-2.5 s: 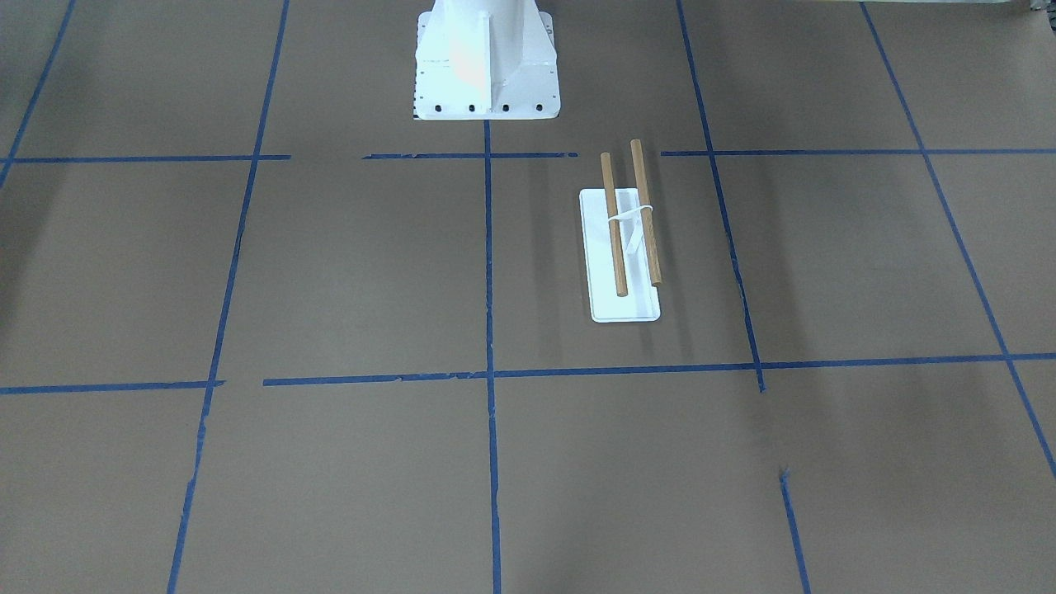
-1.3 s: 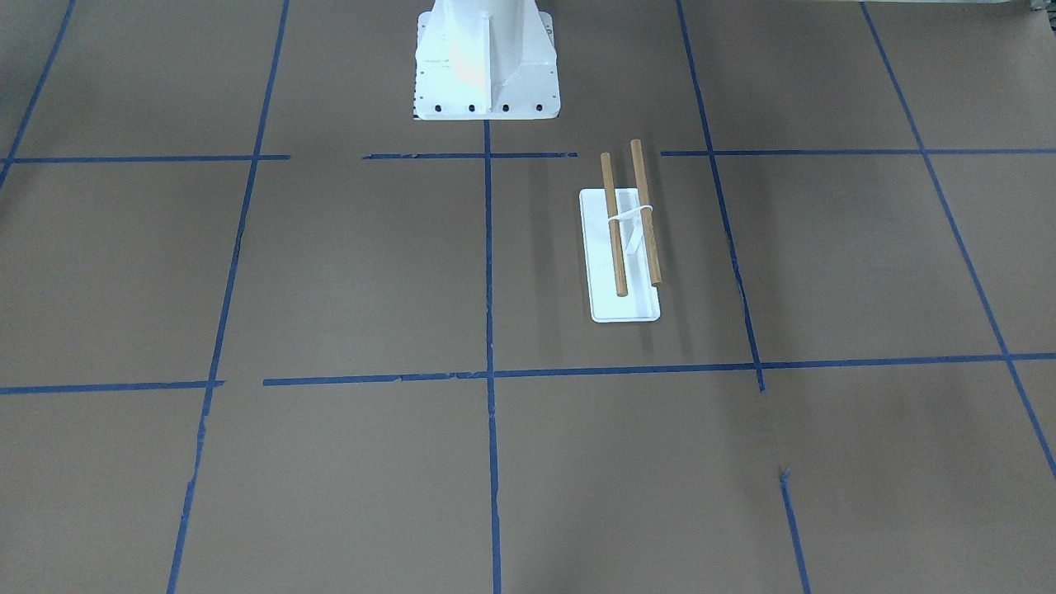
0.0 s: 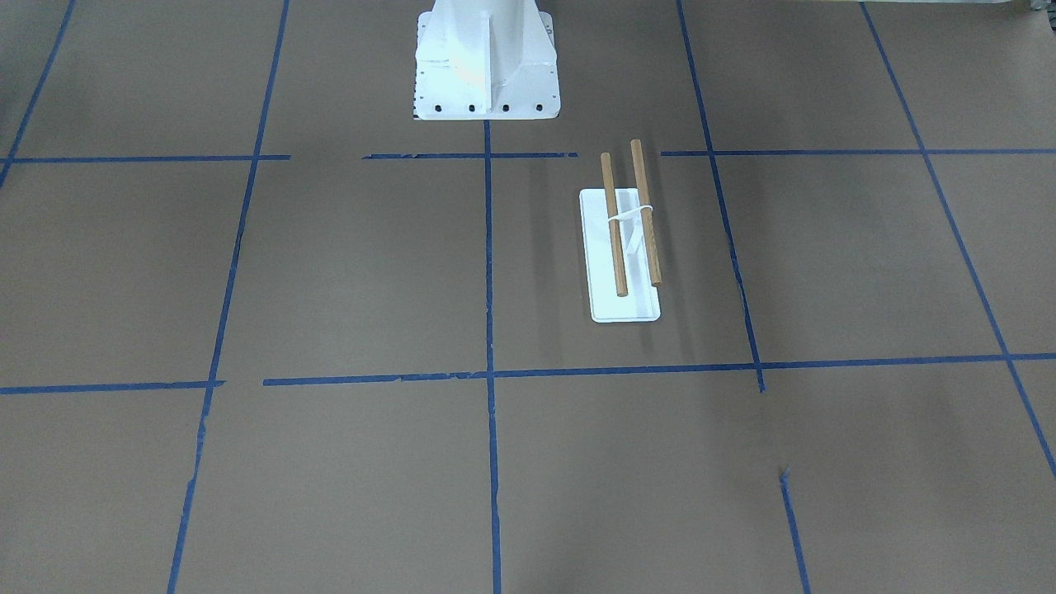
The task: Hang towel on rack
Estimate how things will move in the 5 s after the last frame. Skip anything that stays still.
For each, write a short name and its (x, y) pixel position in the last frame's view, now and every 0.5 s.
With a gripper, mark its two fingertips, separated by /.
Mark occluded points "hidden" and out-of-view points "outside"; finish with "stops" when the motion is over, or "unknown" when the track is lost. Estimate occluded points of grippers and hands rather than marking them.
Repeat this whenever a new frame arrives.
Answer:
purple towel: hidden hidden hidden hidden (99, 426) (268, 373) (375, 312) (453, 263) (470, 240) (487, 217) (489, 211)
robot's left gripper: outside outside outside outside outside (953, 293)/(928, 275) (717, 286)/(693, 271) (586, 260)/(551, 244) (547, 246)/(506, 227) (541, 245)/(500, 227) (535, 245)/(498, 229)
robot's right gripper: outside outside outside outside (45, 401)/(35, 405) (282, 324)/(273, 327) (397, 262)/(389, 265) (450, 226)/(443, 230) (480, 192)/(474, 197) (480, 182)/(473, 187) (480, 179)/(473, 183)

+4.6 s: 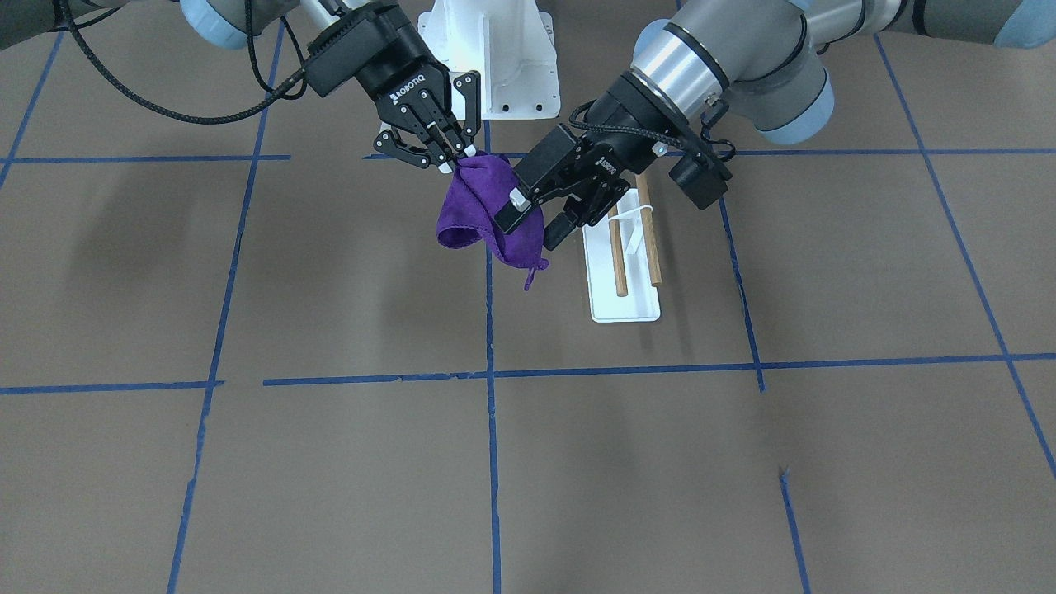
purple towel: (490, 213) (489, 211) (488, 210) (490, 218) (517, 241) (558, 270) (547, 264) (551, 240) (580, 213) (607, 200) (633, 211)
robot's left gripper: (541, 245)/(500, 227) (533, 244)/(497, 229) (512, 232)/(506, 230) (508, 226)/(507, 226) (509, 225)/(508, 224) (561, 229)/(560, 228) (562, 218)/(561, 217) (539, 179)/(537, 179) (578, 144)/(576, 143) (668, 140)/(667, 140) (721, 184)/(720, 184)
robot's right gripper: (480, 180)/(473, 185) (480, 179)/(473, 184) (479, 180)/(472, 185) (480, 177)/(471, 183) (492, 148)/(430, 189) (396, 129)/(334, 170) (186, 180)/(111, 209) (23, 248)/outside outside outside outside

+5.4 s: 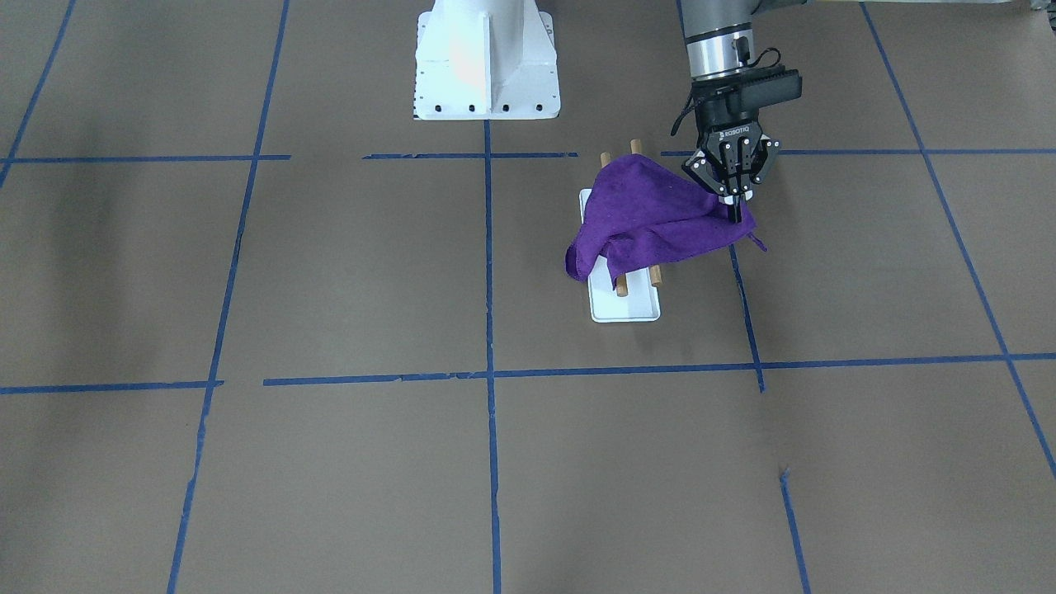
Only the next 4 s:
purple towel: (655, 219) (641, 221) (627, 223) stops
robot's left gripper: (738, 222)/(737, 223) (776, 227)/(748, 236) (862, 226)/(788, 241) (993, 248)/(901, 255) outside/(1019, 260) outside outside outside outside

